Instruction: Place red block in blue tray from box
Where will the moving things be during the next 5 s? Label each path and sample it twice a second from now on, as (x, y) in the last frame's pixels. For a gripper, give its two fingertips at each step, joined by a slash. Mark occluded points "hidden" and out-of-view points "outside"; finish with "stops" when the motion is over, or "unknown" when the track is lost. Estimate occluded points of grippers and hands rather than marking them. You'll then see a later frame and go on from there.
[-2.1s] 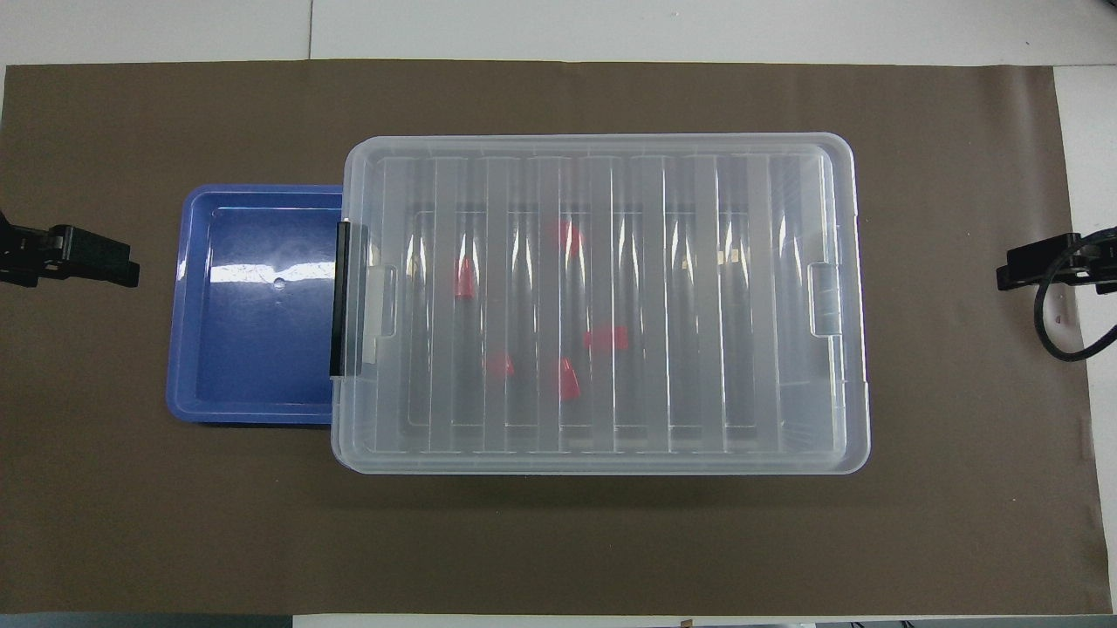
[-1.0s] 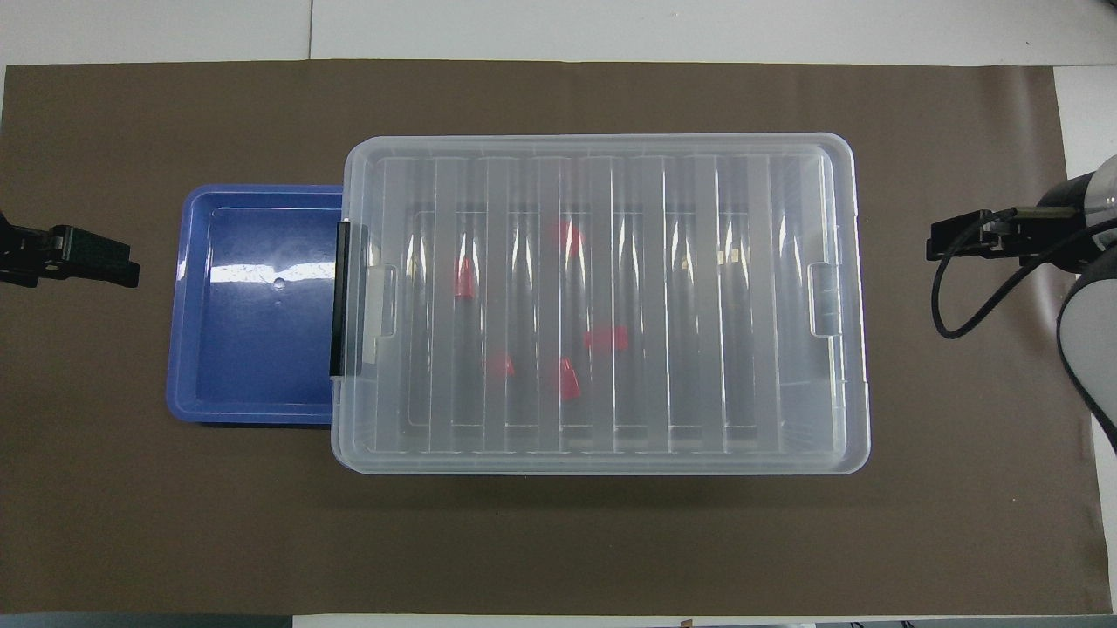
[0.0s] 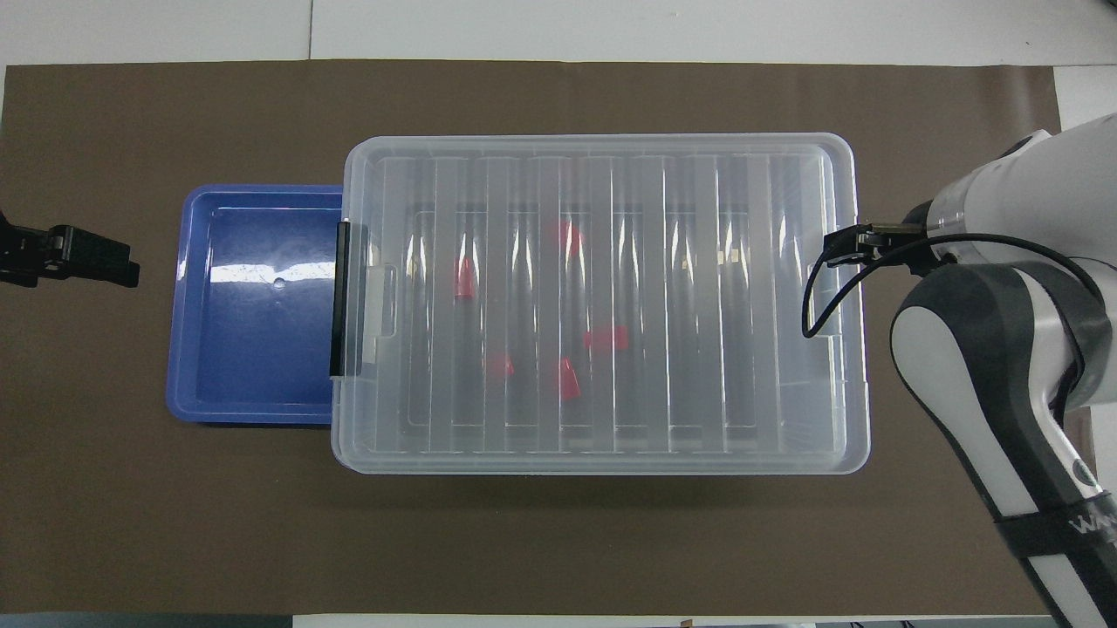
clear plastic lid: (600, 304) (600, 304) (612, 304) (675, 304) (743, 307) (750, 308) (769, 310) (780, 310) stops
robot's left gripper: (121, 271)/(25, 273) (121, 271)/(25, 273) (121, 271)/(25, 273) (121, 272)/(25, 273) (123, 272)/(27, 274) (188, 276)/(93, 269) (361, 281)/(275, 271) (466, 291)/(394, 286) (478, 283)/(411, 280) (488, 289)/(426, 286) (484, 285)/(436, 282)
robot's right gripper: (909, 262)/(833, 256) (897, 277)/(825, 271) (949, 276)/(877, 274) (995, 274)/(923, 278) (1048, 278)/(976, 287) (1054, 279)/(982, 289) (1077, 282)/(1005, 293) (1086, 284)/(1014, 295) (1091, 263)/(1014, 277) outside/(1055, 283) outside/(1052, 293)

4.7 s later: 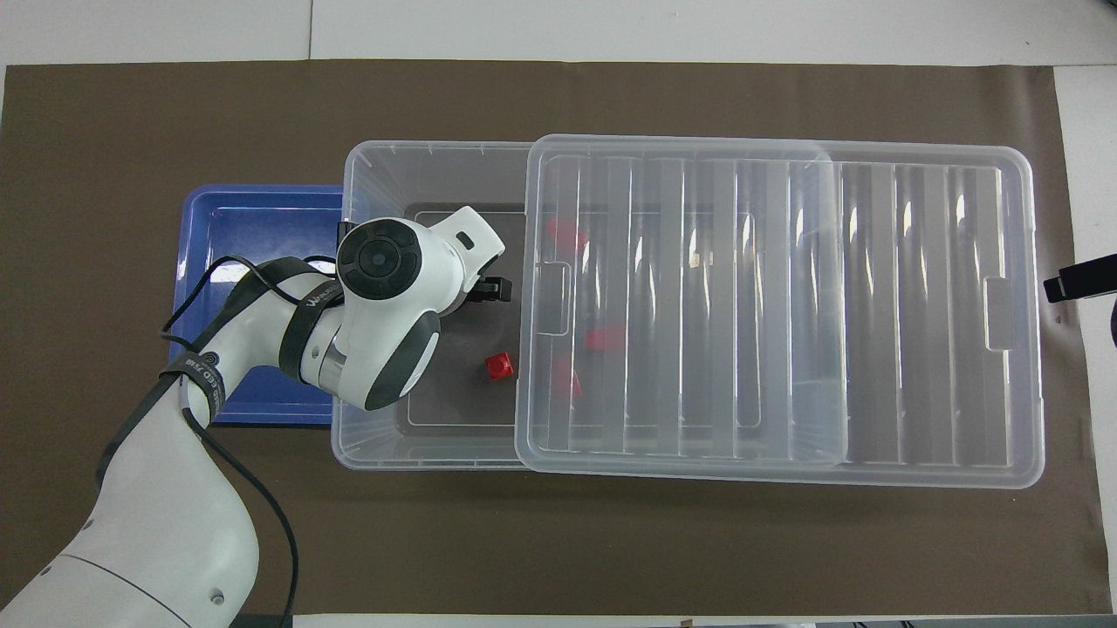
clear plastic lid: (780, 310) (780, 310) (780, 310) (780, 310) (780, 310) (780, 310) (776, 309) (735, 307) (695, 307) (671, 307) (639, 307)
red block: hidden hidden hidden (424, 277) (340, 265) (259, 276) (257, 278) (266, 282) stops
robot's left gripper: (488, 284)/(428, 281) (474, 283)/(446, 282) (459, 279)/(436, 278) (422, 286)/(395, 285) (289, 281)/(260, 281) (239, 290)/(214, 290) (273, 287)/(250, 287) (276, 289)/(251, 290) (288, 284)/(226, 285) (249, 262)/(177, 264) (189, 237)/(106, 244)
robot's right gripper: outside/(1055, 288) outside/(1050, 294) outside/(1049, 295) (1115, 288)/(1052, 296) (1115, 282)/(1114, 282) (1067, 284)/(1066, 284) (1029, 283)/(1029, 283) (984, 283)/(983, 283) (951, 282)/(950, 282) (928, 289)/(927, 289) (896, 289)/(895, 289)

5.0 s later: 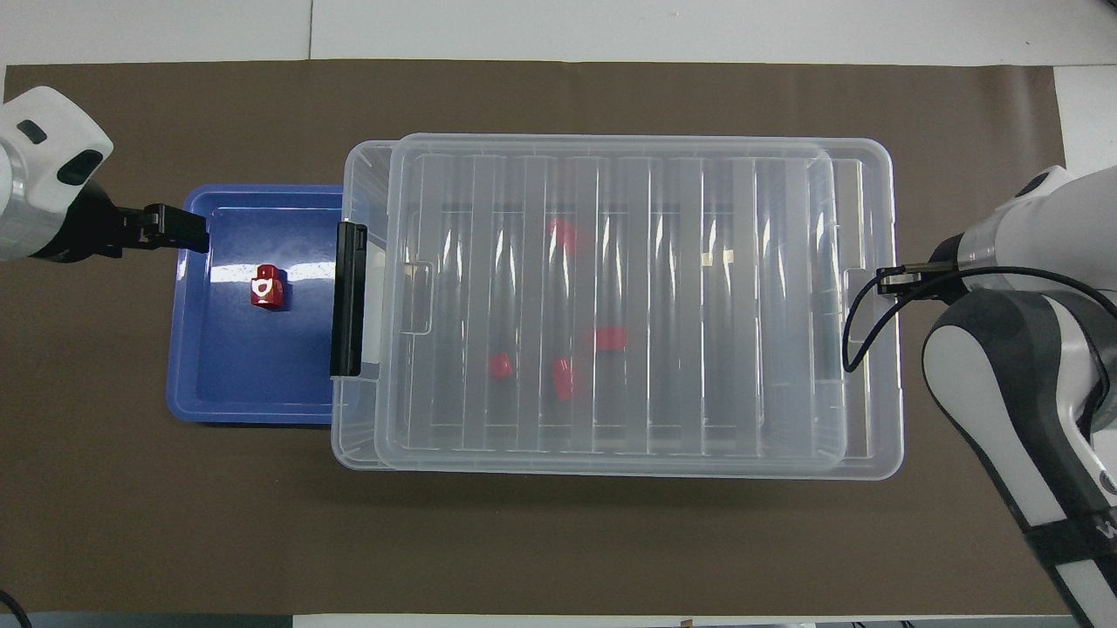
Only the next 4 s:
clear plastic lid: (640, 307) (623, 307) (612, 306) (603, 305) stops
robot's left gripper: (197, 238)/(115, 244) (110, 244)/(18, 256) (101, 270)/(5, 281) (103, 276)/(8, 287) stops
robot's right gripper: (898, 289)/(898, 289) (880, 290)/(880, 290) (863, 291)/(863, 291) (863, 291)/(863, 291) (864, 291)/(863, 291) (972, 290)/(957, 288) (1078, 311)/(1006, 303) (1074, 296)/(982, 288) (1091, 289)/(998, 280)

